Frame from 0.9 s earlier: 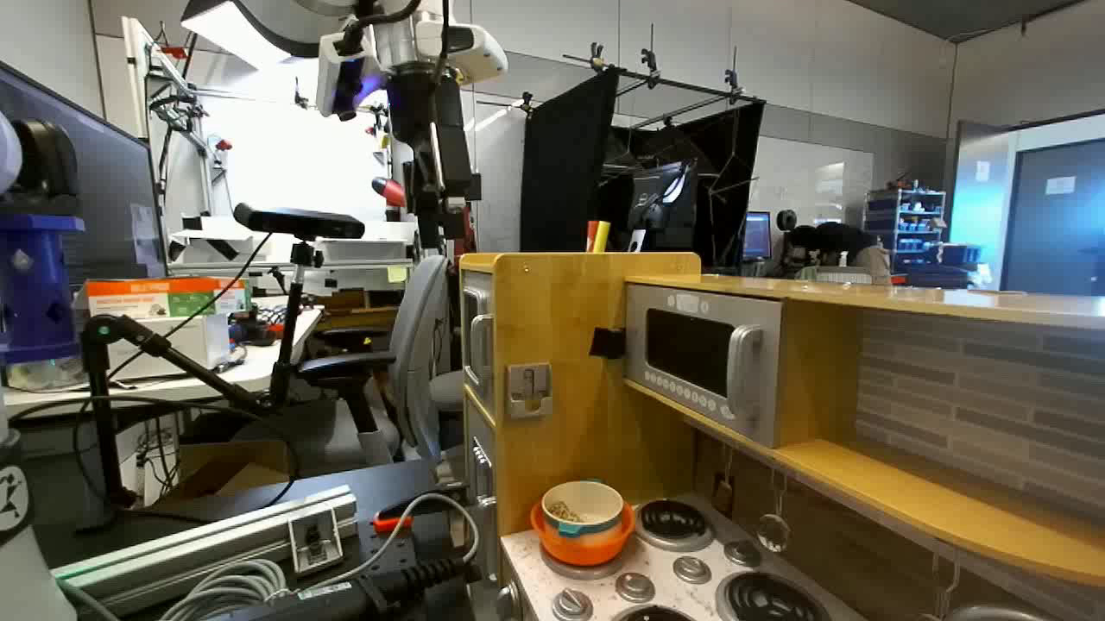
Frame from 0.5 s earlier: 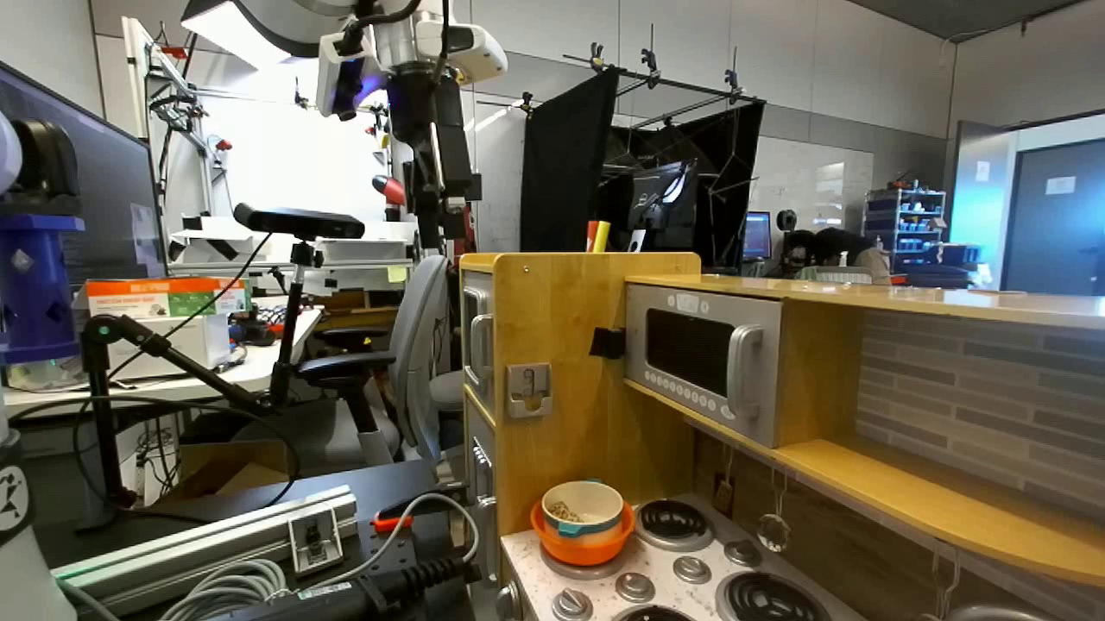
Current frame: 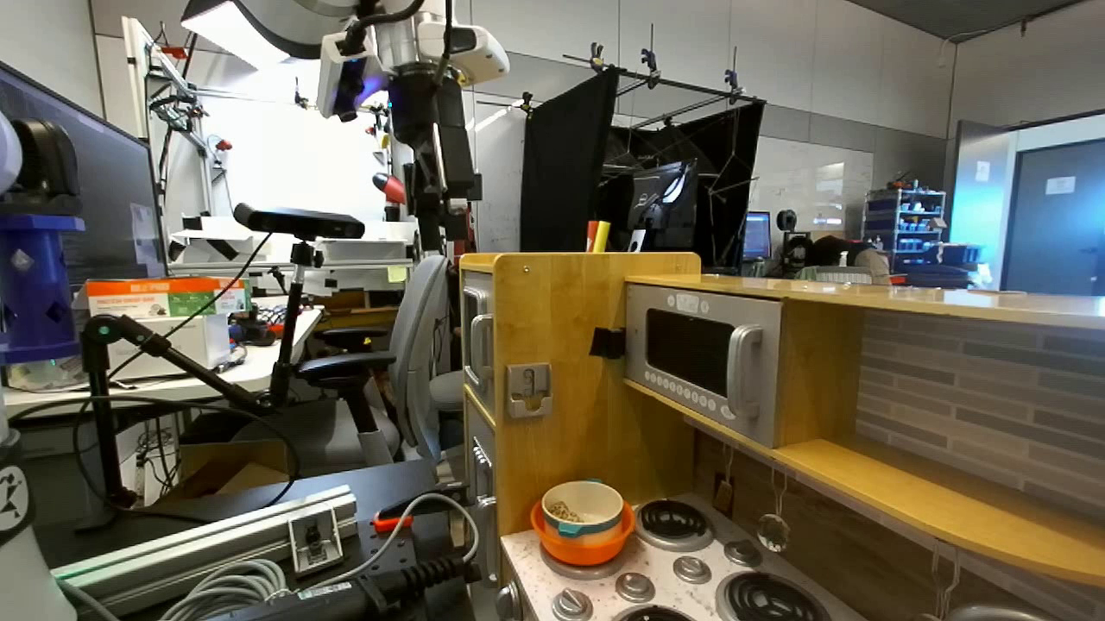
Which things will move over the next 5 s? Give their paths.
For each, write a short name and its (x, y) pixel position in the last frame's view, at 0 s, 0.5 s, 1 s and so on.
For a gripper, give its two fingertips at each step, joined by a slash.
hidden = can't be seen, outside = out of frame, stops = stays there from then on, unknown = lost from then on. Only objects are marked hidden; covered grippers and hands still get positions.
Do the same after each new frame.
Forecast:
gripper: (458, 239)/(434, 249) (494, 284)/(461, 283) (585, 323)/(542, 316) (657, 364)/(607, 349) (694, 407)/(642, 383) (702, 461)/(652, 429) (687, 467)/(642, 435) (690, 467)/(647, 435) (647, 457)/(611, 428) (650, 460)/(617, 430) (637, 480)/(605, 448)

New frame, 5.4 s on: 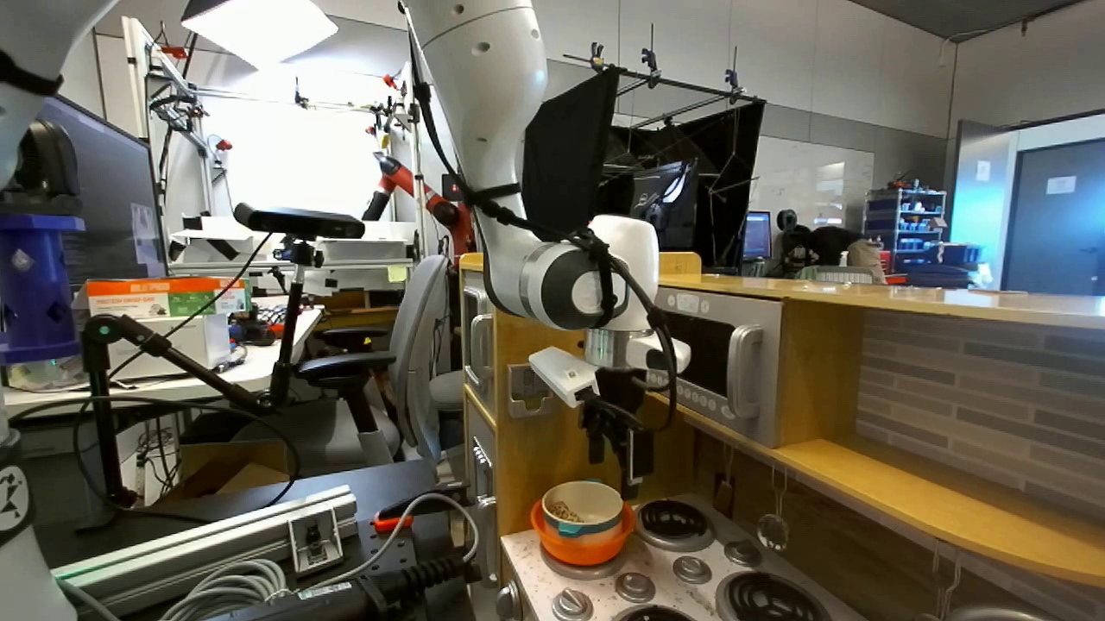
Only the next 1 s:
gripper: (627, 496)/(596, 464) (625, 519)/(594, 484) (625, 531)/(594, 496)

